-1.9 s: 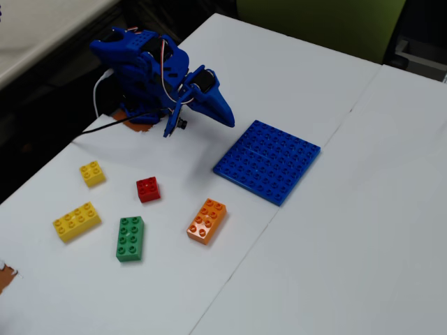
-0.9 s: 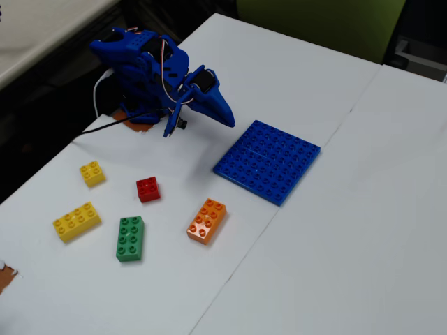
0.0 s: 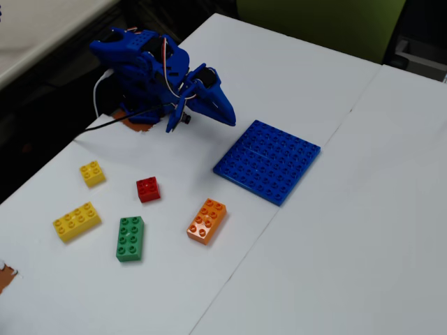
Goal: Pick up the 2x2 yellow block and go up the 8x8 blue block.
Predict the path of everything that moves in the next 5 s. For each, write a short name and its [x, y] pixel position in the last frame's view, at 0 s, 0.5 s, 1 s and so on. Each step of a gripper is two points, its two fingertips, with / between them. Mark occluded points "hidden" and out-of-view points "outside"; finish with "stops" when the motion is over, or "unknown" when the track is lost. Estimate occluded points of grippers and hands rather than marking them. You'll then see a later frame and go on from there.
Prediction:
blue robot gripper: [233, 126]/[235, 123] [203, 117]/[206, 113] [165, 114]/[173, 112] [125, 127]/[139, 123] [93, 147]/[112, 140] [78, 159]/[101, 149] [77, 167]/[101, 158] [78, 174]/[102, 165] [78, 177]/[101, 169] [80, 179]/[101, 170] [82, 180]/[101, 172]

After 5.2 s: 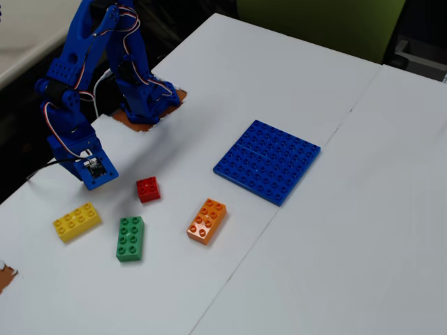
small yellow 2x2 block: hidden hidden [135, 140] [170, 132] [225, 127] [251, 127] [259, 126] [266, 125] stops
blue robot gripper: [82, 181]/[101, 172] [94, 172]/[113, 163] [116, 155]/[135, 144] [159, 142]/[177, 127] [215, 138]/[230, 121] [241, 138]/[255, 120] [249, 137]/[263, 119] [256, 136]/[270, 117] stops

